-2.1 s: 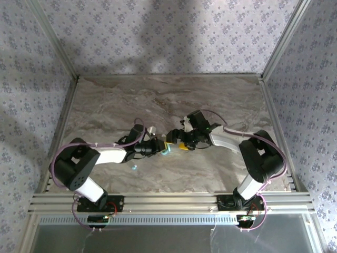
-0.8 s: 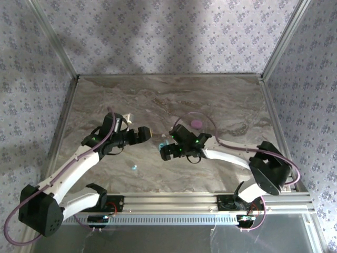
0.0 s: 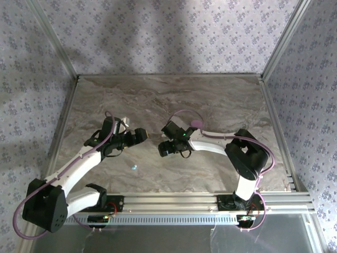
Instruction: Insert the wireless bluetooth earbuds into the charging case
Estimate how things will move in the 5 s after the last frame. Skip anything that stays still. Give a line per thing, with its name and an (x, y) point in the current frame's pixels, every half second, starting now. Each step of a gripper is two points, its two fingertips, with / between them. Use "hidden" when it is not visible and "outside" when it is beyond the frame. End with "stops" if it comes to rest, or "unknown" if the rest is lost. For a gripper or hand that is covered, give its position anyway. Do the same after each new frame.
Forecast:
robot's left gripper: (132, 141)/(146, 135) (133, 141)/(146, 135) (132, 143)/(146, 136) (131, 143)/(145, 137) (129, 155)/(143, 148) (130, 171)/(144, 163) (132, 170)/(146, 161) (133, 170)/(146, 161) (133, 169)/(147, 160) (135, 164)/(148, 156) (128, 161)/(141, 152)
robot's right gripper: (163, 151)/(178, 147) (170, 151)/(185, 146) (173, 147)/(187, 142) (172, 144)/(187, 139) (170, 143)/(186, 139) (170, 145)/(184, 142) stops

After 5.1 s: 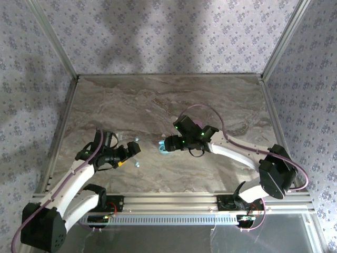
robot's left gripper: (127, 160)/(140, 151) (115, 151)/(124, 139) (111, 150)/(118, 136) (112, 150)/(118, 136) (112, 150)/(118, 136) (112, 150)/(118, 136) (111, 149)/(118, 136) (103, 138)/(110, 124) (101, 139)/(108, 125) stops
robot's right gripper: (168, 145)/(181, 144) (147, 152)/(159, 150) (136, 159)/(147, 156) (132, 163)/(141, 161) (130, 165)/(139, 162) (129, 165)/(138, 163) (128, 164)/(137, 161) (130, 161)/(136, 158) (133, 163)/(137, 161) stops

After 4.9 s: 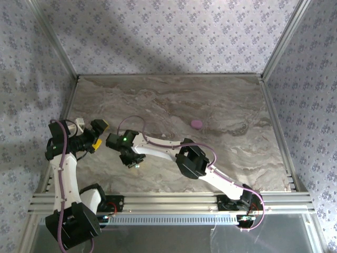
turquoise earbud: (137, 166) (137, 166) (139, 165) (147, 161) (158, 154) hidden hidden hidden hidden hidden hidden
robot's left gripper: (101, 140)/(108, 125) (101, 140)/(108, 126) (101, 140)/(108, 126) (104, 141)/(110, 127) (124, 149)/(135, 138) (129, 155)/(141, 145) stops
robot's right gripper: (133, 164)/(137, 162) (134, 164)/(137, 162) (135, 164)/(137, 163) (143, 158)/(145, 157) (158, 148)/(160, 147) (164, 145)/(166, 145) stops

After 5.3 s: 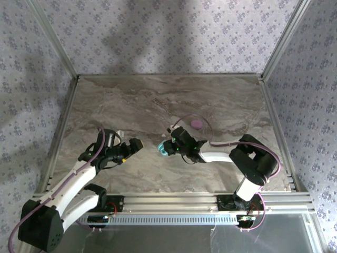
robot's left gripper: (130, 155)/(142, 146) (144, 161)/(148, 159) (153, 152)/(157, 151) (156, 149)/(159, 148) (157, 149)/(160, 147) (157, 148)/(160, 146) (157, 148)/(160, 147) (152, 145)/(157, 143) (134, 148)/(150, 143) (125, 153)/(141, 146) (131, 138)/(139, 136)
robot's right gripper: (165, 144)/(167, 144) (167, 145)/(169, 144) (168, 145)/(170, 145) (168, 145)/(170, 144) (168, 145)/(170, 144) (168, 145)/(170, 145) (168, 146)/(172, 145) (168, 145)/(175, 143) (175, 145)/(192, 141) (183, 144)/(200, 144) (181, 140)/(196, 140)

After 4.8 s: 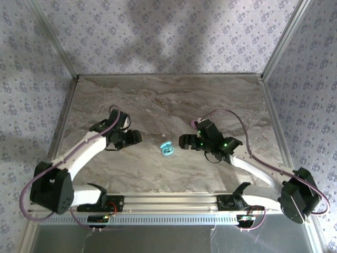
turquoise earbud: hidden (136, 139) (136, 139) (136, 139) (136, 140) hidden hidden hidden (164, 167) stops
robot's left gripper: (128, 144)/(139, 140) (133, 135)/(139, 134) (134, 138)/(139, 137) (133, 140)/(139, 139) (132, 140)/(137, 139) (137, 141)/(140, 140) (148, 159)/(151, 158) (160, 164)/(163, 163) (158, 165)/(163, 163) (151, 164)/(156, 162) (136, 158)/(146, 153)
robot's right gripper: (181, 140)/(197, 141) (182, 139)/(196, 139) (182, 138)/(195, 138) (181, 138)/(194, 138) (181, 138)/(194, 138) (181, 138)/(194, 138) (180, 139)/(193, 139) (179, 141)/(192, 140) (178, 142)/(191, 142) (176, 145)/(189, 144) (163, 160)/(174, 158)

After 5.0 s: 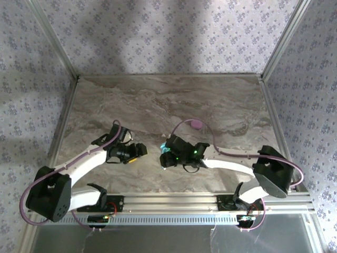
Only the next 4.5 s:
robot's left gripper: (136, 158)/(146, 153) (131, 158)/(145, 150) (130, 159)/(144, 151) (129, 159)/(143, 151) (126, 159)/(139, 150) (123, 158)/(136, 147) stops
robot's right gripper: (164, 160)/(174, 158) (158, 162)/(168, 160) (157, 165)/(166, 163) (153, 165)/(162, 163) (155, 163)/(162, 161) (157, 167)/(162, 163) (158, 167)/(163, 163) (159, 168)/(163, 164) (159, 167)/(163, 164) (162, 167)/(165, 164)

